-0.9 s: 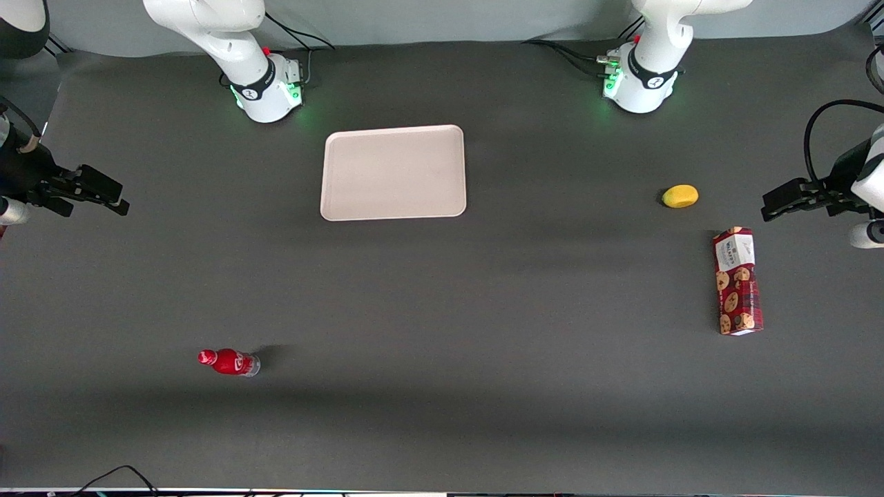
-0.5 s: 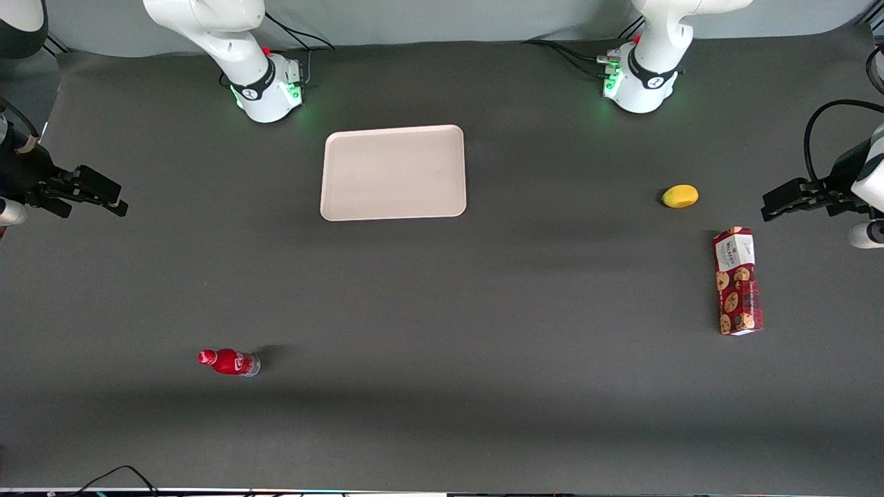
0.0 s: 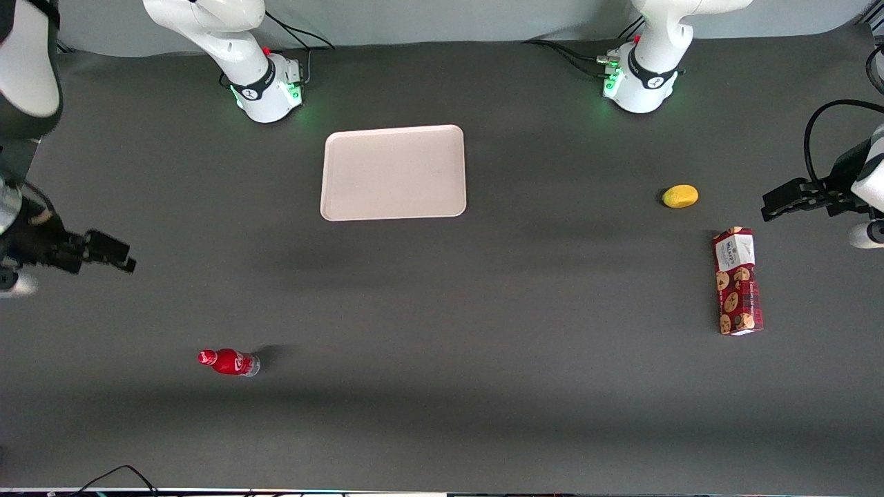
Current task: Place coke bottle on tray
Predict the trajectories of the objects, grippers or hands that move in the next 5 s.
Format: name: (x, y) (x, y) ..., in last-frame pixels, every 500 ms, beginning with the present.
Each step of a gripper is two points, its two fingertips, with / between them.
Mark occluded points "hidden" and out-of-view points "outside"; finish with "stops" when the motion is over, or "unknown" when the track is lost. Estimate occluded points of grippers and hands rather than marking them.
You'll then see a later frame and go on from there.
red coke bottle: (231, 362) (231, 362) (231, 362) (231, 362) (231, 362) (231, 362) (218, 348) (182, 292) (192, 206) (267, 173) (309, 173)
gripper: (82, 266)/(131, 266) (124, 335)/(170, 335) (171, 368)/(214, 365) (185, 363)/(226, 361) (194, 360)/(233, 358) (209, 360)/(224, 359) (200, 356)/(216, 355) (148, 289)/(168, 286) (143, 189)/(165, 185) (248, 159)/(266, 155) (301, 154)/(317, 151)

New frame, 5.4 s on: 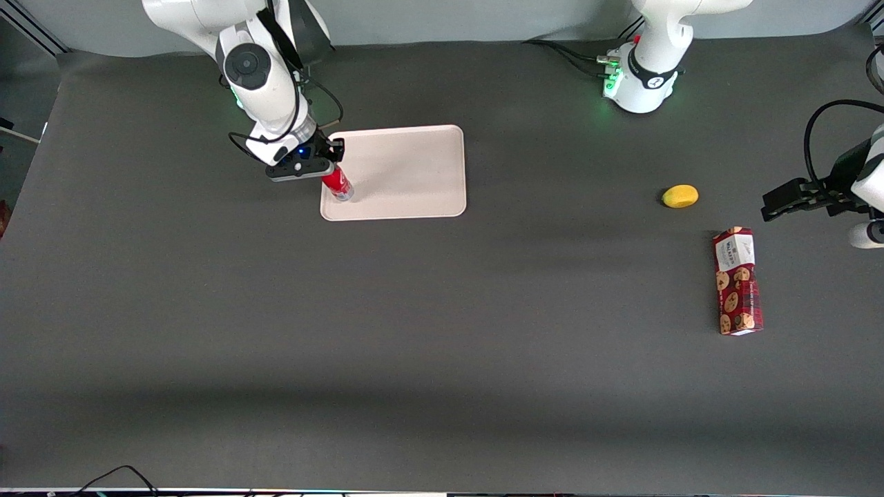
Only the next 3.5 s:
gripper: (319, 168)/(333, 167) (320, 172)/(334, 171) (312, 173)/(340, 170) (292, 189)/(329, 188) (200, 231)/(243, 235) (120, 276)/(167, 281) (100, 263)/(147, 268) (93, 240)/(142, 241)

